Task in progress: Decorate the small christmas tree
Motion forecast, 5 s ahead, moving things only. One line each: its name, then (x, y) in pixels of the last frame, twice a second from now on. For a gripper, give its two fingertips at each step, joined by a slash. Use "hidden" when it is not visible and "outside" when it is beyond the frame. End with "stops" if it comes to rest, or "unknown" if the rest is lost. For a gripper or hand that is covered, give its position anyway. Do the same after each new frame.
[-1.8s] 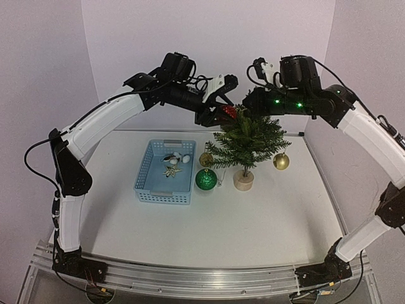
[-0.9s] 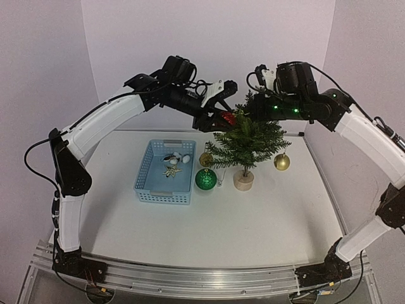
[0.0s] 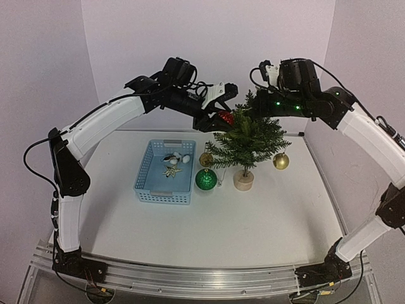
red ribbed bauble: (224, 120) (223, 120) (224, 123) (225, 125) (227, 127) (229, 129) (225, 130) (223, 132) stops
left gripper: (233, 128)/(232, 112) (232, 127)/(232, 111) (232, 131)/(232, 115) (233, 132)/(233, 117) (236, 134)/(234, 118) (239, 135)/(235, 119) (239, 134)/(234, 117) (238, 135)/(233, 117) (239, 130)/(235, 112) (239, 123)/(235, 103) (211, 115)/(208, 101)
right gripper: (250, 106)/(251, 105) (247, 101)/(247, 99) (243, 103)/(244, 101) (237, 107)/(238, 105) (237, 109)/(238, 107) (237, 111)/(237, 109) (234, 112)/(234, 110) (232, 111)/(233, 110) (232, 109)/(233, 108) (232, 107)/(233, 105) (241, 97)/(241, 95)

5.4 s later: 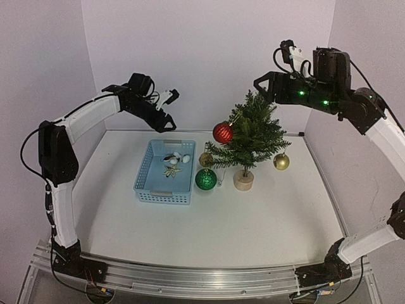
white cotton sprig: (177, 158) (177, 158) (177, 158) (177, 155) (178, 140) (193, 109) (244, 83) (271, 106) (267, 112) (264, 117) (263, 117)
left gripper: (176, 128)/(175, 125) (177, 160)/(175, 155) (179, 160)/(177, 156) (176, 156)/(175, 153) (176, 136)/(176, 134) (194, 103)/(193, 101) (242, 76)/(241, 73) (271, 100)/(270, 98) (269, 108)/(268, 106) (268, 106)/(264, 100) (261, 93)/(253, 80)
right gripper: (254, 84)/(254, 82) (253, 88)/(254, 86) (247, 92)/(248, 91) (247, 92)/(247, 91) (246, 92)/(247, 91) (254, 89)/(255, 87) (270, 81)/(271, 79) (287, 81)/(288, 79) (276, 89)/(276, 88) (268, 96)/(269, 94) (267, 99)/(268, 97)

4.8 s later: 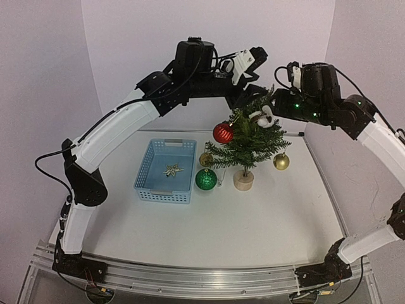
red ribbed bauble: (223, 133) (223, 133) (223, 133) (223, 133) (227, 135) (231, 137) (229, 137) (226, 136) stops
left gripper: (268, 92)/(259, 77) (236, 104)/(231, 97) (215, 121)/(214, 119) (216, 128)/(215, 126) (218, 133)/(217, 131) (221, 137)/(220, 135) (220, 135)/(219, 133) (212, 127)/(211, 125) (190, 138)/(189, 136) (172, 168)/(172, 164) (172, 178)/(174, 172)
right gripper: (270, 99)/(270, 97) (256, 98)/(257, 96) (237, 103)/(237, 101) (234, 112)/(236, 109) (236, 116)/(237, 112) (237, 117)/(238, 113) (233, 117)/(234, 114) (228, 111)/(229, 109) (229, 97)/(229, 95) (230, 90)/(231, 88) (231, 91)/(231, 89)

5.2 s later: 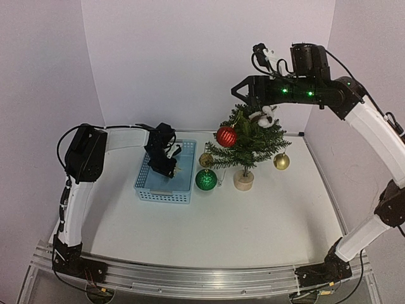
gold star topper: (172, 170) (176, 168) (178, 154) (197, 72) (208, 59) (215, 60) (224, 64) (257, 54) (258, 56) (267, 51) (269, 67)
left gripper: (172, 178)/(174, 172) (171, 175)/(173, 172) (173, 161)/(174, 158) (192, 84)/(192, 81) (204, 71)/(203, 68) (211, 70)/(210, 68) (221, 79)/(213, 67) (235, 91)/(224, 73) (244, 100)/(237, 90) (250, 97)/(245, 90) (252, 94)/(247, 87)
right gripper: (231, 91)/(232, 89) (232, 91)/(232, 89) (231, 88)/(231, 86) (215, 65)/(216, 63) (207, 61)/(214, 58) (206, 59)/(214, 56) (215, 61)/(219, 60) (248, 52)/(251, 51) (250, 55)/(252, 54) (259, 49)/(262, 48) (260, 68)/(263, 66)

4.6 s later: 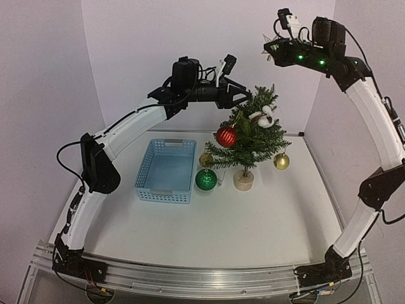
gold star topper: (271, 48) (267, 71) (260, 79) (259, 77) (264, 75) (264, 75) (262, 77) (261, 80) (260, 85) stops
left gripper: (252, 96)/(247, 88) (253, 95)/(248, 88) (254, 100)/(251, 95) (253, 101)/(252, 98) stops
right gripper: (263, 46)/(266, 45) (259, 72)/(261, 71) (252, 80)/(255, 79) (251, 77)/(253, 76) (256, 74)/(258, 73) (257, 74)/(259, 73) (255, 77)/(257, 75) (254, 80)/(256, 79) (252, 86)/(255, 84) (252, 88)/(257, 85) (248, 91)/(259, 85)

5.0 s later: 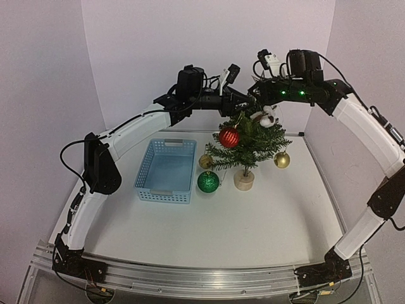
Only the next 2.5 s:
left gripper: (253, 102)/(252, 99) (254, 108)/(249, 99) (251, 97)/(243, 87) (179, 89)/(175, 84) (128, 116)/(127, 113) (114, 172)/(113, 169)
right gripper: (247, 91)/(259, 85) (247, 71)/(251, 68) (252, 52)/(254, 50) (296, 105)/(301, 96) (319, 155)/(323, 144) (311, 187)/(314, 180)

